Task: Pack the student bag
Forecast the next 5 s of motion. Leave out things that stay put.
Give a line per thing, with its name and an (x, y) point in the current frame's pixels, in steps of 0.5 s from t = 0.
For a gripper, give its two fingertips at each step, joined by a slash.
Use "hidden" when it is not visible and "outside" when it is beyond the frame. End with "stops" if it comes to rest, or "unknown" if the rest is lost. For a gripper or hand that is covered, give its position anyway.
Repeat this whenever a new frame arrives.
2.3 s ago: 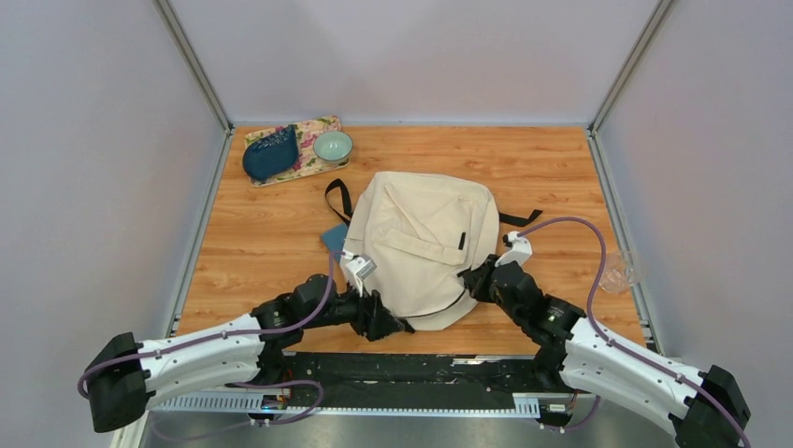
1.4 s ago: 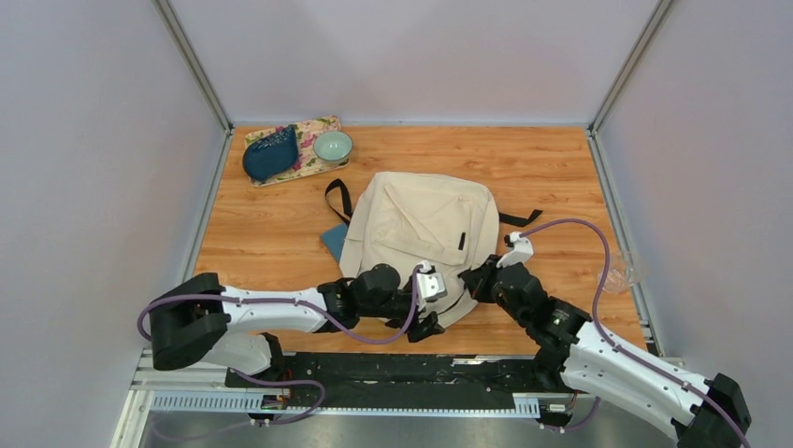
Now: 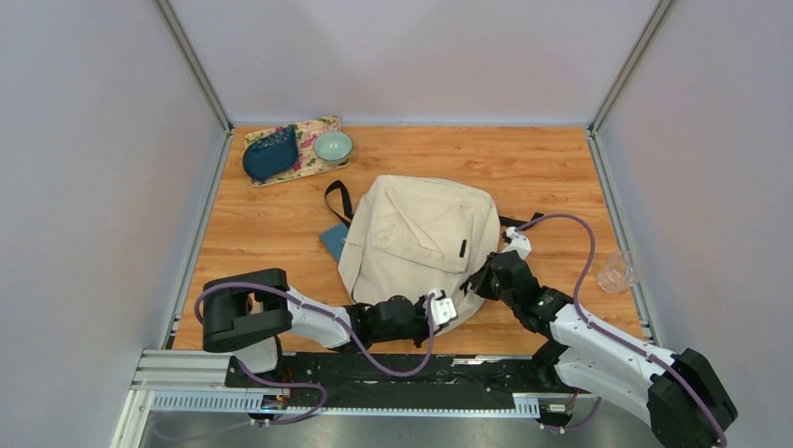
robot's left gripper: (449, 326)/(449, 326) (447, 328)/(447, 328) (428, 312)/(439, 339) (454, 234)/(476, 253) (458, 239)/(478, 255) (461, 240)/(470, 246) (464, 246)/(464, 246) (459, 246)/(459, 246) (457, 246)/(457, 246) stops
robot's right gripper: (472, 276)/(472, 276) (472, 275)/(472, 275) (481, 255)/(496, 262) (480, 273)/(493, 283) (477, 272)/(489, 282) (477, 271)/(488, 281) (477, 273)/(489, 282) (462, 265)/(471, 271) (472, 246)/(483, 253) (457, 257)/(467, 263) (463, 260)/(463, 260)

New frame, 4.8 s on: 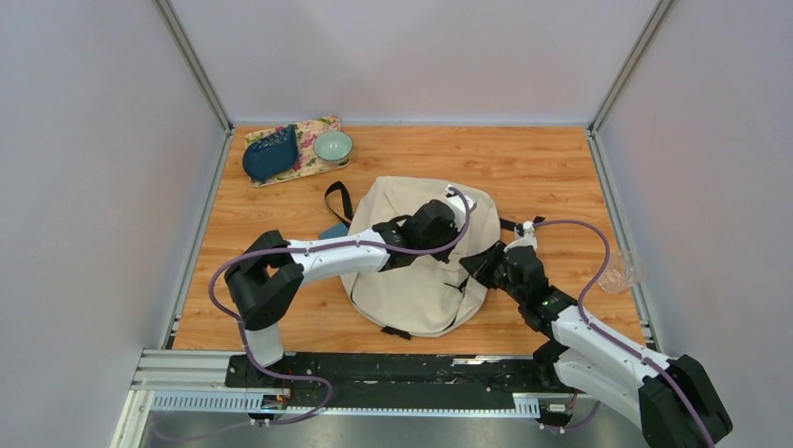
small blue wallet: (338, 243) (338, 243) (344, 243) (346, 243) (347, 243) (346, 243) (339, 249) (332, 243) (361, 237) (387, 241) (398, 248)
robot's left gripper: (455, 244)/(455, 244) (415, 235)/(415, 235) (363, 231)/(367, 232) (307, 240)/(334, 238) (319, 247)/(343, 240) (337, 241)/(337, 241) (326, 244)/(326, 244) (320, 238)/(320, 238) (346, 225)/(346, 225) (377, 234)/(377, 234) (386, 238)/(386, 238)
robot's right gripper: (461, 260)/(461, 260) (471, 259)/(471, 259) (474, 258)/(475, 258) (480, 248)/(492, 256) (478, 252)/(491, 259) (477, 253)/(489, 260) (475, 254)/(487, 261) (465, 255)/(476, 262) (448, 255)/(459, 260) (413, 251)/(429, 255) (407, 247)/(416, 249)

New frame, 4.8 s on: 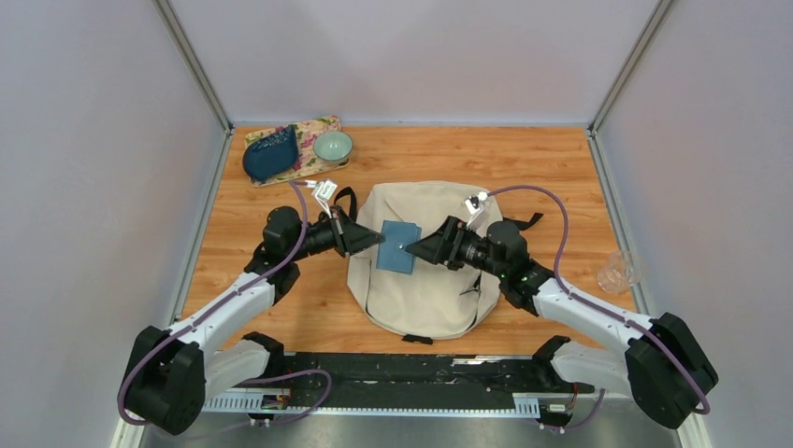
small blue wallet: (398, 248) (399, 248) (420, 239) (501, 239) (509, 251) (503, 253) (475, 261) (445, 267) (430, 276) stops
robot's left gripper: (384, 236)/(384, 236) (386, 237)/(387, 237) (382, 241)/(392, 244) (412, 221)/(431, 230) (412, 236)/(434, 242) (423, 231)/(430, 232) (426, 231)/(426, 231) (420, 223)/(420, 223) stops
robot's right gripper: (407, 247)/(421, 251) (409, 248)/(409, 248) (430, 242)/(431, 242) (507, 248)/(508, 248) (514, 259)/(515, 260) (510, 260)/(510, 261) (484, 268)/(484, 268) (451, 270)/(451, 270) (436, 282)/(436, 282) (431, 285)/(431, 286) (441, 261)/(442, 262)

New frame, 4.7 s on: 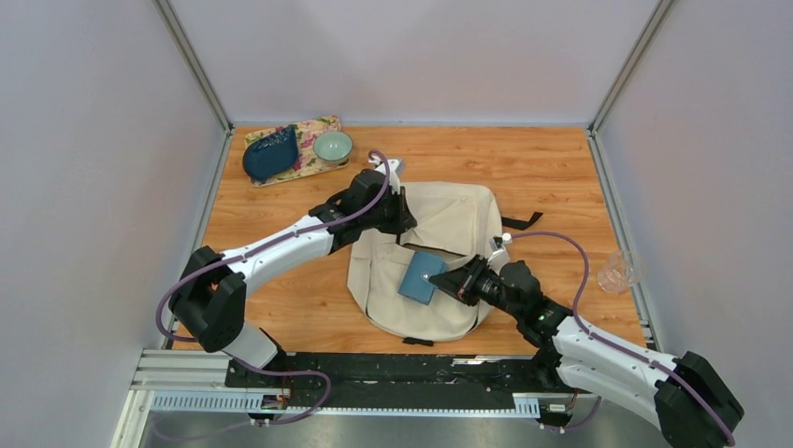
small blue wallet: (423, 277) (427, 270) (432, 263) (436, 255) (440, 247) (441, 241) hidden hidden (430, 245) hidden hidden
robot's left gripper: (417, 223)/(417, 223) (418, 224)/(418, 224) (417, 226)/(417, 226) (415, 228)/(415, 228) (415, 235)/(415, 235) (418, 237)/(418, 237) (410, 234)/(410, 234) (405, 237)/(405, 237) (405, 239)/(405, 239) (405, 241)/(405, 241) (409, 253)/(412, 252)
robot's right gripper: (431, 279)/(431, 279) (446, 257)/(447, 257) (451, 246)/(451, 247) (442, 265)/(442, 266) (452, 244)/(452, 244) (436, 235)/(437, 235) (415, 226)/(417, 231) (426, 236)/(440, 250) (445, 247)/(449, 251) (428, 250)/(428, 250) (445, 248)/(451, 252)

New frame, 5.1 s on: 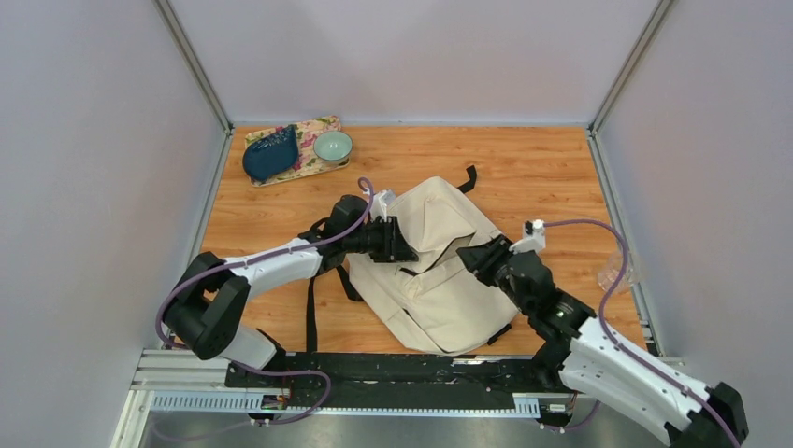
robot's left gripper: (414, 257)/(418, 257) (402, 248)/(412, 249) (363, 289)/(379, 291) (374, 300)/(387, 299) (383, 298)/(395, 295) (385, 302)/(396, 299) (386, 303)/(398, 299) (391, 296)/(402, 292) (391, 296)/(401, 291) (390, 297)/(402, 293) (390, 291)/(402, 284)
robot's right gripper: (458, 250)/(465, 254) (450, 230)/(458, 232) (442, 251)/(445, 251) (448, 250)/(451, 250) (433, 259)/(436, 259) (428, 257)/(431, 257) (425, 257)/(427, 256) (436, 260)/(439, 260) (438, 255)/(440, 255) (435, 248)/(440, 248) (433, 248)/(443, 247)

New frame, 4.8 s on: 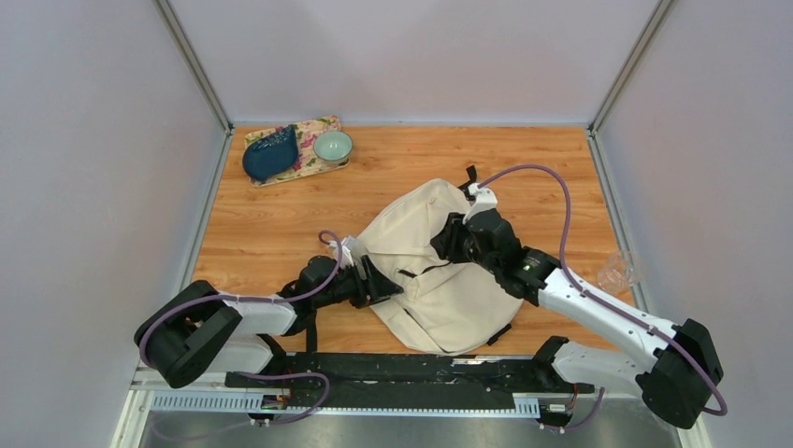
robot's left gripper: (389, 293)/(402, 287) (392, 284)/(399, 281) (395, 271)/(395, 271) (386, 267)/(386, 267) (383, 265)/(383, 265) (382, 264)/(382, 264) (380, 265)/(380, 265) (380, 265)/(380, 265) (380, 264)/(380, 264) stops
robot's right gripper: (432, 241)/(442, 240) (429, 260)/(439, 259) (421, 269)/(432, 267) (395, 262)/(412, 255) (393, 264)/(406, 258) (393, 261)/(406, 254) (397, 258)/(398, 257) (413, 248)/(413, 248) (431, 246)/(431, 246) (444, 241)/(444, 241) (459, 243)/(459, 243)

